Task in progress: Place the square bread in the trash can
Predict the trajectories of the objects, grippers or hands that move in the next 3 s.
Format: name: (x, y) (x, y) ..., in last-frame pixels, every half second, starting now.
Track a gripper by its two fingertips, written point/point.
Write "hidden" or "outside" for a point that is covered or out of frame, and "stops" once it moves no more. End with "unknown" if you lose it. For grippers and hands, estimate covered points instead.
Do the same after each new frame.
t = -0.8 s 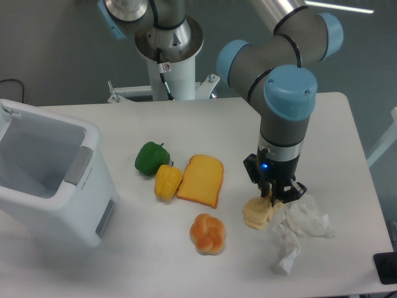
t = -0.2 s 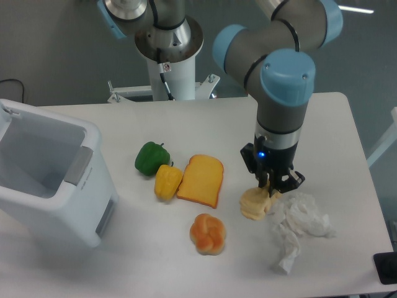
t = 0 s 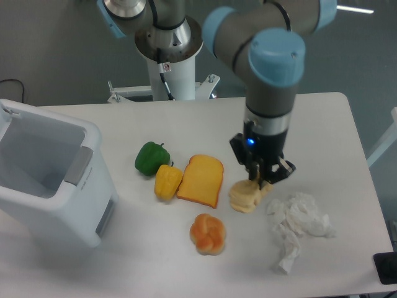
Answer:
pale beige pastry: (248, 195) (186, 180) (78, 154) (44, 160) hidden hidden hidden
gripper: (267, 188)/(257, 181) (202, 171)/(190, 165) (95, 143)/(83, 135) (61, 142)/(42, 126) (61, 147)/(32, 121) (153, 155)/(111, 134) (254, 166)/(219, 145)

